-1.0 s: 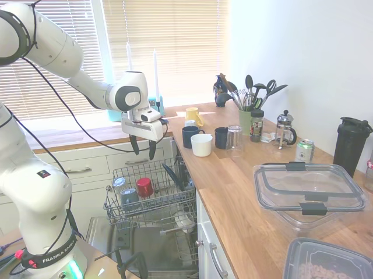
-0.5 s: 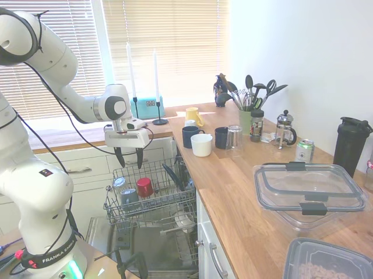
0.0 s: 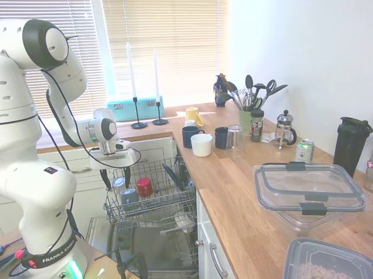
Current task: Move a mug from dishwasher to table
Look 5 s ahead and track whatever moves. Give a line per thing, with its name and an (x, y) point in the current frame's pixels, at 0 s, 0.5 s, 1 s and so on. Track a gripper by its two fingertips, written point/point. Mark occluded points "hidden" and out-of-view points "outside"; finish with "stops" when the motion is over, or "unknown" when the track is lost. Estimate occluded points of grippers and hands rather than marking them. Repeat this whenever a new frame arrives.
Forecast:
gray-blue mug: (129, 200) (129, 200) (129, 200) (129, 200) (129, 200) (129, 200) (129, 200) (129, 197) (129, 193) (129, 188) (140, 171)
robot gripper: (110, 189)/(127, 188) (107, 203)/(125, 201) (110, 205)/(127, 202) (112, 209)/(130, 206) (114, 209)/(131, 206) (118, 207)/(127, 206) (120, 206)/(126, 205) (121, 202)/(126, 202) (123, 196)/(127, 196) (124, 190)/(128, 189) (134, 171)/(138, 172)

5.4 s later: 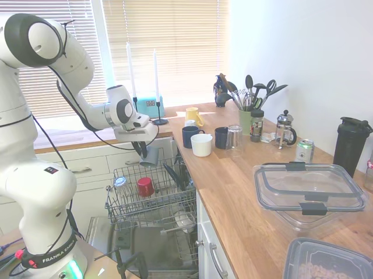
gray-blue mug: (149, 156) (157, 159) (166, 161) (171, 166) (176, 171) (177, 164) (184, 159) (192, 158) (202, 158) (207, 156) (206, 158)
robot gripper: (141, 156)/(145, 158) (152, 155)/(155, 156) (162, 153)/(165, 155) (170, 157)/(172, 158) (180, 162)/(182, 164) (188, 159)/(191, 160) (197, 156)/(200, 158) (206, 155)/(209, 157) (214, 156)/(218, 158) (220, 157)/(223, 159) (221, 158)/(225, 160)

